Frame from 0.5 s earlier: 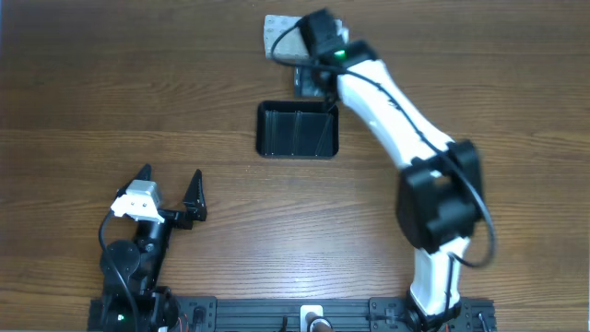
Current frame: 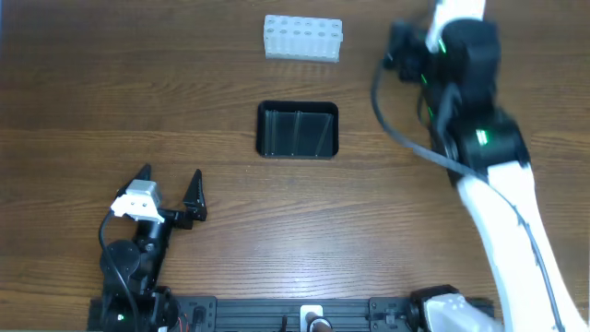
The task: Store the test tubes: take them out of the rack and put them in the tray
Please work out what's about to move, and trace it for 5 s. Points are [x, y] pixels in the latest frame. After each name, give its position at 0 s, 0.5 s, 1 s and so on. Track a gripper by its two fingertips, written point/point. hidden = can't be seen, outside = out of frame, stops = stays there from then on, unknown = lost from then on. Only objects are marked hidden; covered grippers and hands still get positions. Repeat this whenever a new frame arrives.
robot's right gripper: [405, 32]/[466, 36] [427, 137]/[481, 145] [419, 163]/[470, 171] [416, 166]/[468, 172] stops

